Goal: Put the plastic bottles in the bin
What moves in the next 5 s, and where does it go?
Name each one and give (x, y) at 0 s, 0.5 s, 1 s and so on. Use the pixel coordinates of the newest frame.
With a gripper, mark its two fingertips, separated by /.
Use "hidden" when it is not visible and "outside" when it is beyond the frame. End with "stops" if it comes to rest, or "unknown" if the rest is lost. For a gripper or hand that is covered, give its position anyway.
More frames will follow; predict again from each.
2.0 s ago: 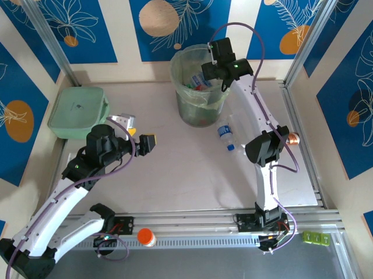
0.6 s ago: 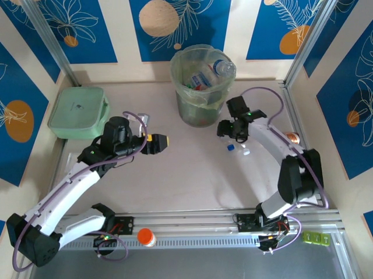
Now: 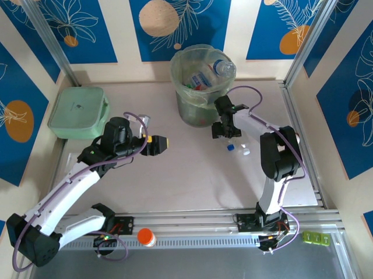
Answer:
blue-label water bottle with blue cap: (226, 135) (224, 134) (221, 139) (204, 136) (195, 136) (194, 134) (191, 88) (186, 60) (186, 68) (188, 71) (188, 71)
robot's left gripper: (153, 139)/(167, 141) (153, 139)/(167, 141) (152, 139)/(167, 141) (173, 132)/(184, 132) (189, 127)/(194, 128) (191, 125)/(194, 126) (184, 80)/(189, 79) (178, 55)/(186, 52) (178, 64)/(190, 61) (175, 63)/(189, 59) (161, 73)/(173, 71)
robot's right gripper: (219, 136)/(233, 134) (217, 137)/(230, 135) (215, 143)/(225, 142) (203, 141)/(211, 140) (192, 140)/(198, 138) (192, 138)/(198, 137) (210, 123)/(220, 122) (226, 121)/(239, 122) (226, 124)/(240, 125) (227, 118)/(241, 119) (230, 92)/(246, 95)

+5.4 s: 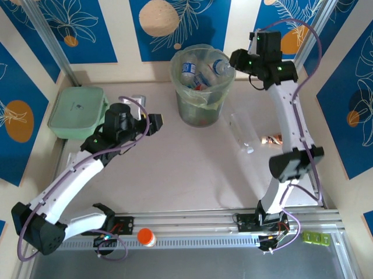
blue-label water bottle with white cap: (221, 68) (215, 60) (219, 69) stops
clear square bottle: (242, 132) (242, 132) (242, 132) (242, 132) (242, 132) (240, 132) (237, 104) (234, 76) (220, 56) (201, 58) (197, 66)
robot's left gripper: (149, 115)/(161, 116) (151, 113)/(163, 114) (144, 112)/(157, 113) (137, 115)/(152, 117) (136, 115)/(151, 117) (136, 116)/(152, 118) (142, 117)/(157, 120) (143, 110)/(158, 113) (146, 120)/(161, 123) stops
robot's right gripper: (234, 59)/(241, 61) (221, 69)/(226, 70) (227, 65)/(236, 68) (239, 112)/(256, 117) (230, 128)/(249, 131) (233, 132)/(247, 133) (238, 129)/(248, 130) (244, 94)/(254, 97) (211, 42)/(220, 44) (197, 57)/(207, 57) (191, 70)/(207, 69)

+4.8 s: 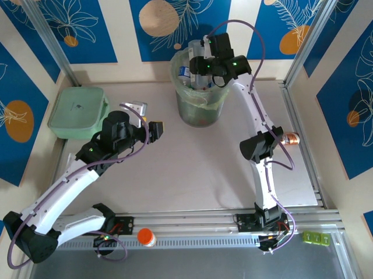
brown coffee bottle: (282, 139) (282, 139) (282, 139) (282, 139) (282, 139) (282, 139) (282, 139) (282, 139) (278, 138) (266, 111) (238, 66)
robot's left gripper: (146, 119)/(160, 122) (146, 119)/(160, 122) (145, 119)/(160, 122) (149, 118)/(163, 119) (174, 134)/(188, 139) (165, 140)/(180, 147) (166, 142)/(181, 149) (167, 142)/(181, 149) (166, 141)/(181, 149) (156, 126)/(172, 133) (145, 121)/(163, 128)
robot's right gripper: (194, 66)/(204, 66) (194, 67)/(207, 65) (193, 65)/(202, 65) (198, 67)/(206, 67) (244, 72)/(255, 77) (276, 122)/(288, 140) (281, 127)/(291, 144) (280, 132)/(286, 145) (279, 135)/(283, 146) (267, 115)/(272, 126) (239, 51)/(248, 58)

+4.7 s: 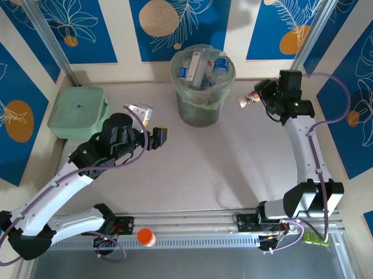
brown coffee bottle: (260, 94) (223, 47) (206, 70) (206, 73) stops
robot's left gripper: (148, 122)/(165, 128) (145, 122)/(163, 128) (143, 123)/(161, 129) (143, 123)/(161, 129) (134, 119)/(154, 125) (119, 117)/(145, 123) (125, 122)/(150, 130) (117, 119)/(140, 125) (108, 141)/(129, 142) (112, 130)/(132, 132) (111, 132)/(131, 133)
robot's right gripper: (260, 89)/(267, 100) (219, 45)/(230, 50) (201, 70)/(213, 72) (197, 74)/(215, 74) (208, 62)/(215, 63) (206, 66)/(211, 67) (210, 77)/(224, 77) (221, 109)/(242, 104) (244, 130)/(264, 132) (236, 130)/(255, 129) (236, 130)/(254, 129)

